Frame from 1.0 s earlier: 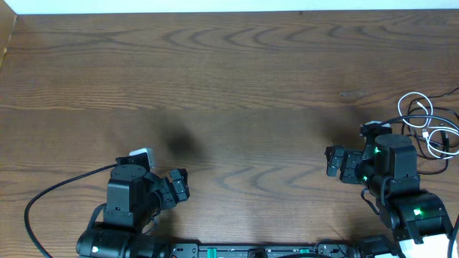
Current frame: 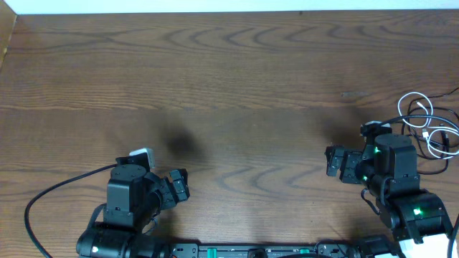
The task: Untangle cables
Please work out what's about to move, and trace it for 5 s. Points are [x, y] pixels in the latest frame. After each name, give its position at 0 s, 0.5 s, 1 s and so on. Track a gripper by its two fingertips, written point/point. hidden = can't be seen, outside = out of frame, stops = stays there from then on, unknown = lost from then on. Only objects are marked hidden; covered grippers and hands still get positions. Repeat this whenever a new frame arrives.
robot's left gripper: [150, 182]/[183, 173] [150, 182]/[183, 173] [150, 182]/[183, 173] [150, 182]/[183, 173] [150, 182]/[183, 173] [150, 182]/[183, 173] [150, 182]/[183, 173] [150, 182]/[183, 173] [150, 182]/[183, 173] [145, 187]/[178, 176] [148, 168]/[177, 160]
robot's right gripper: [328, 150]/[365, 153] [335, 152]/[375, 155] [351, 146]/[393, 152] [354, 132]/[394, 136] [351, 137]/[390, 142] [345, 141]/[383, 144] [337, 144]/[377, 142] stops

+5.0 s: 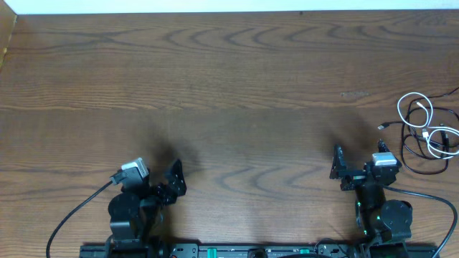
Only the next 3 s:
robot's left gripper: [148, 168]/[177, 160] [140, 141]/[176, 143] [141, 144]/[177, 147] stops

